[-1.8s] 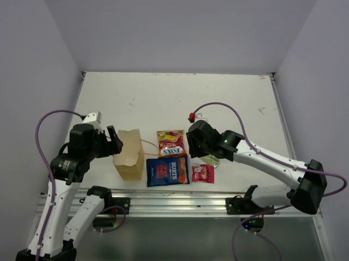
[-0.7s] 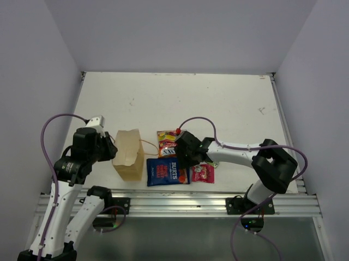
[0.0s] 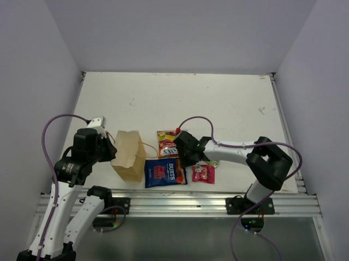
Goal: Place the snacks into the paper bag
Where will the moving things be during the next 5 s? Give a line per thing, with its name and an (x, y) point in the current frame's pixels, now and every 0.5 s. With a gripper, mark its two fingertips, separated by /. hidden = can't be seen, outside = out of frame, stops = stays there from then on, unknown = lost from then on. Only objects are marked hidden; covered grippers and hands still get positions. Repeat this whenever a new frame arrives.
blue Burts crisp packet: (166, 172) (172, 146) (164, 114) (139, 129) (126, 132) (126, 145) (126, 153) (128, 154) (130, 154) stops
robot's right gripper: (182, 166)/(183, 166) (176, 133)/(176, 133) (160, 104)/(160, 104) (129, 124)/(129, 124) (122, 123)/(122, 123) (121, 136)/(121, 136) (121, 147)/(121, 147) (121, 149)/(121, 149) (116, 133)/(135, 123) (180, 125)/(197, 122) (180, 126)/(193, 125)

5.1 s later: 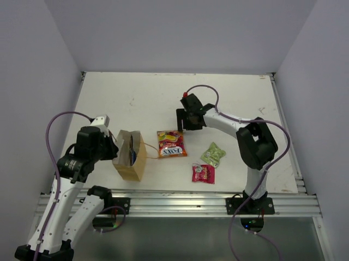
blue Burts crisp packet: (133, 154) (132, 154) (132, 153) (131, 153) (132, 153) (132, 153) (133, 154) (133, 155) (135, 158) (138, 160) hidden
orange Fox's candy packet: (171, 144) (169, 145) (168, 143) (170, 141) (143, 115) (126, 109) (122, 128) (122, 137) (127, 145) (131, 151) (133, 154)
robot's right gripper: (179, 130)/(191, 129) (171, 134)/(181, 134) (167, 134)/(170, 134) (174, 131)/(174, 131) (143, 83)/(143, 83) (122, 105)/(122, 105) (115, 124)/(115, 124) (110, 136)/(110, 136) (117, 141)/(117, 141) (128, 150)/(128, 150) (126, 162)/(131, 158)

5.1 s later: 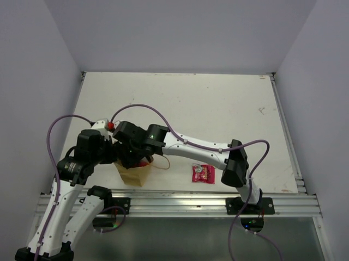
small red snack packet: (203, 173) (203, 173) (203, 173) (202, 172) (200, 170) (182, 161) (155, 158) (130, 156) (134, 158) (137, 158) (138, 158)
robot's right gripper: (124, 166)/(133, 159) (137, 134)/(155, 122) (191, 167)/(206, 160) (189, 171)/(202, 166) (199, 170)/(199, 170) (165, 128)/(165, 128) (125, 149)/(125, 149) (124, 148)/(124, 148) (127, 157)/(127, 157) (128, 141)/(144, 131) (190, 146)/(205, 143)

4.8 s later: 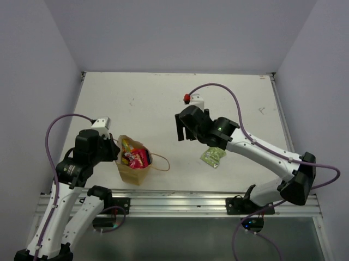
brown paper bag: (134, 160) (134, 160) (134, 160) (134, 160) (134, 160) (134, 160) (134, 160) (137, 157) (139, 155) (144, 152) (164, 149)
orange Fox's candy packet: (133, 153) (133, 153) (133, 153) (133, 153) (133, 154) (132, 156) (132, 156) (134, 153) (136, 150) (141, 145) (160, 141)
small red snack packet: (138, 158) (138, 158) (138, 158) (138, 158) (137, 160) (135, 163) (134, 163) (136, 159) (137, 155) (144, 148) (164, 144)
small green snack packet: (213, 155) (213, 155) (212, 155) (189, 144) (138, 130) (133, 154) (136, 158) (139, 154) (143, 151) (151, 144) (171, 139)
robot's left gripper: (119, 149)/(119, 149) (120, 148)/(120, 148) (120, 147)/(120, 147) (120, 147)/(120, 147) (120, 147)/(120, 147) (120, 147)/(120, 147) (121, 147)/(121, 147) (121, 147)/(121, 147) (123, 147)/(123, 147) (129, 141)/(129, 141) (149, 137)/(149, 137)
robot's right gripper: (180, 132)/(197, 129) (197, 153)/(213, 151) (207, 155)/(214, 155) (192, 137)/(192, 137) (133, 142)/(133, 142) (133, 158)/(134, 156) (130, 145)/(138, 139) (147, 156)/(153, 153) (150, 157)/(150, 157) (167, 144)/(167, 144) (185, 134)/(185, 134)

